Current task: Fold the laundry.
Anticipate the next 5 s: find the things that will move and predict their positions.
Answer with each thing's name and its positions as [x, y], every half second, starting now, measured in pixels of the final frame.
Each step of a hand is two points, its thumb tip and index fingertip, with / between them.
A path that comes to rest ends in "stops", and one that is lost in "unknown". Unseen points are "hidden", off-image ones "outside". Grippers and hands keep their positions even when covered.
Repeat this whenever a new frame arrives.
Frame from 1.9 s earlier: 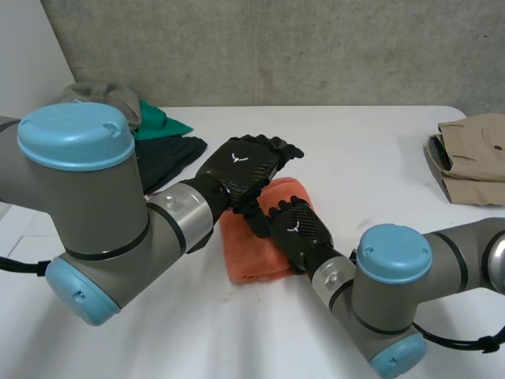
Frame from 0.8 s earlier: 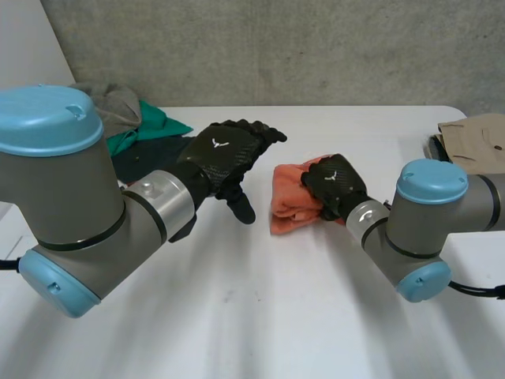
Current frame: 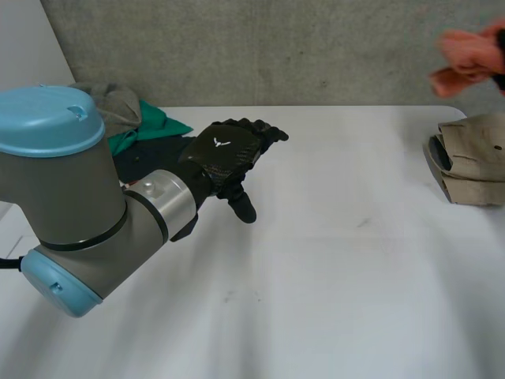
orange towel: [476, 60] [490, 142] stops
black shorts: [148, 160] [148, 160] [148, 160] [148, 160] [148, 160] [148, 160] [148, 160] [148, 160] [164, 168] [239, 221] [272, 251]
green towel: [122, 138] [122, 138] [122, 138] [122, 138] [122, 138] [122, 138] [122, 138] [122, 138] [133, 145] [188, 180] [215, 201]
grey towel: [85, 120] [85, 120] [85, 120] [85, 120] [85, 120] [85, 120] [85, 120] [85, 120] [93, 124] [130, 144] [148, 153]
left robot hand: [251, 220]/[287, 137] [267, 233]/[306, 150] [273, 224]/[317, 136] [170, 120]/[189, 29] [96, 129]/[107, 73] [90, 151]/[100, 111] [138, 175]/[151, 143] [144, 181]/[160, 156] [162, 178]/[177, 156] [272, 213]/[313, 159] [271, 192]/[315, 134]
right robot hand: [500, 85]/[499, 39] outside outside [452, 109]/[427, 25] [385, 213]/[344, 145] [372, 247]/[329, 181] [380, 251]/[337, 186] [384, 251]/[344, 186] [389, 248]/[351, 182] [411, 232]/[380, 164] [403, 237]/[375, 172]

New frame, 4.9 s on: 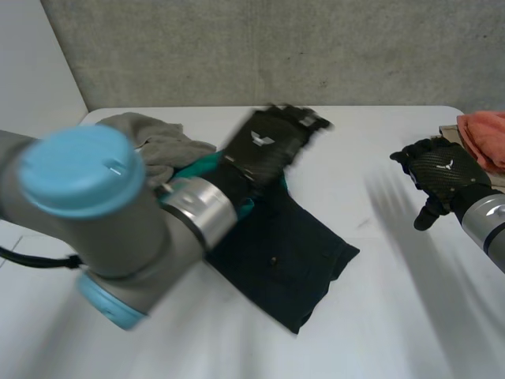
black shorts: [272, 251] [271, 249] [255, 239] [251, 229] [259, 225] [260, 222] [264, 221] [296, 213] [324, 256] [336, 274] [338, 276]
green towel: [215, 201] [215, 202] [165, 175] [140, 172] [143, 192] [102, 205] [77, 213] stops
grey towel: [148, 153] [148, 154] [122, 174] [117, 175] [131, 162] [134, 158] stops
left robot hand: [282, 188]/[331, 126] [223, 210]/[251, 166] [110, 127]/[118, 102] [101, 129]/[110, 102] [149, 198]/[165, 164] [107, 153]/[115, 115] [130, 178]/[140, 144] [91, 193]/[103, 170] [152, 185]/[170, 141] [173, 244]/[200, 183] [193, 250]/[215, 212]
right robot hand: [419, 227]/[391, 156] [341, 279]/[314, 234] [313, 289]/[287, 253] [329, 275]/[302, 236] [350, 264]/[323, 222] [362, 261]/[335, 220] [369, 256]/[341, 214] [418, 215]/[387, 174] [458, 310]/[408, 266] [397, 243]/[336, 187] [307, 224]/[259, 174]

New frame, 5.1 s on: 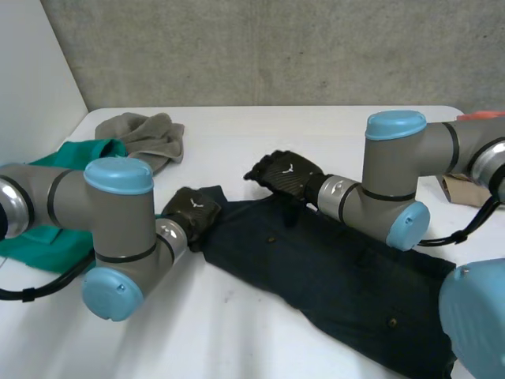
black shorts: [338, 276] [344, 242] [350, 208] [351, 199] [351, 196] [347, 191] [334, 203] [305, 160] [296, 168] [294, 192] [292, 210]
left robot hand: [197, 248]/[218, 216] [216, 213]/[240, 166] [234, 178]/[262, 115] [242, 198]/[265, 133] [247, 232]/[265, 168] [274, 262]/[282, 202] [313, 262]/[311, 225] [225, 134]/[226, 112] [206, 116]/[212, 85] [212, 133]/[222, 87] [216, 164]/[229, 106]
right robot hand: [289, 224]/[245, 177] [315, 177]/[284, 140] [340, 130]/[323, 104] [359, 145]/[341, 116] [375, 175]/[354, 140] [365, 151]/[347, 120] [333, 156]/[313, 125] [355, 107]/[334, 75] [369, 126]/[344, 84] [378, 168]/[347, 113] [385, 208]/[351, 148]

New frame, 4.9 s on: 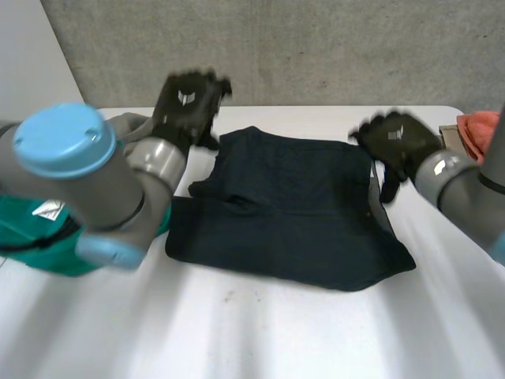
black shorts: [292, 211] [291, 205] [294, 200] [299, 198] [298, 199] [297, 201] [296, 206] [295, 212] [295, 219] [293, 220] [290, 219]
left robot hand: [217, 147]/[230, 88] [211, 232]/[226, 177] [219, 246]/[235, 201] [221, 220]/[238, 177] [216, 227]/[234, 188] [210, 242]/[229, 207] [210, 235]/[229, 199] [215, 213]/[233, 171] [219, 190]/[237, 144] [212, 174]/[229, 127] [198, 161]/[212, 116]
right robot hand: [385, 201]/[350, 136] [383, 240]/[354, 198] [382, 259]/[357, 227] [390, 250]/[365, 214] [392, 251]/[366, 216] [393, 256]/[367, 221] [391, 244]/[365, 204] [388, 221]/[363, 173] [385, 199]/[360, 143] [387, 215]/[362, 157] [392, 257]/[368, 201]

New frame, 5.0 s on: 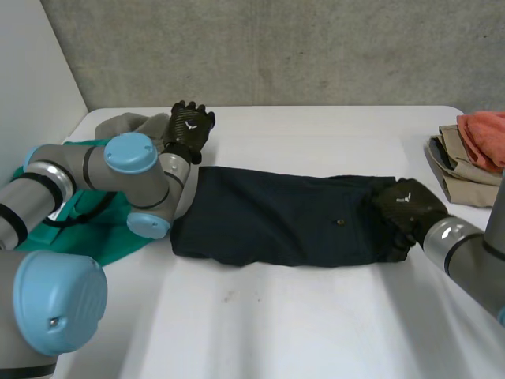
orange towel: [488, 141] [488, 141] [488, 141] [488, 141] [488, 141] [488, 141] [488, 141] [488, 141] [488, 141] [489, 151] [489, 153]
black shorts: [290, 219] [304, 220] [320, 220] [300, 230] [296, 234] [294, 234] [290, 229] [294, 201] [440, 83] [477, 124] [478, 141]
left robot hand: [198, 161]/[212, 116] [203, 183]/[220, 126] [194, 189]/[213, 122] [245, 174]/[267, 99] [253, 224]/[270, 183] [266, 207]/[288, 149] [269, 192]/[303, 119] [265, 196]/[305, 126] [269, 191]/[307, 111] [272, 197]/[308, 118] [272, 194]/[308, 111]
right robot hand: [392, 257]/[368, 201] [410, 245]/[391, 210] [324, 221]/[300, 189] [339, 199]/[316, 119] [340, 223]/[317, 175] [345, 239]/[316, 182] [332, 251]/[305, 194] [325, 220]/[304, 182] outside outside outside

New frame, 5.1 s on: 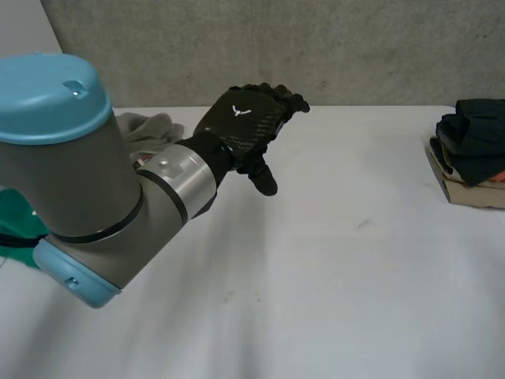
green towel: [77, 213] [77, 213] [77, 213] [120, 197] [185, 263] [199, 280] [197, 278] [197, 265] [235, 253] [236, 255] [243, 251]
grey towel: [136, 155] [136, 155] [136, 155] [131, 160] [118, 175] [114, 178] stops
left robot hand: [271, 193]/[308, 109] [117, 113]/[122, 32] [96, 171]/[104, 135] [179, 130]/[189, 102] [247, 159]/[270, 80] [113, 236]/[143, 169] [89, 240]/[111, 177] [99, 245]/[123, 181] [136, 300]/[170, 240] [127, 340]/[171, 285] [130, 322]/[160, 289]
right robot hand: outside [391, 132]/[360, 48] [364, 244]/[322, 175] [383, 234]/[348, 163] [397, 227]/[366, 155] [349, 322]/[298, 249] [335, 349]/[283, 282] [348, 288]/[318, 248] [391, 226]/[368, 190] stops

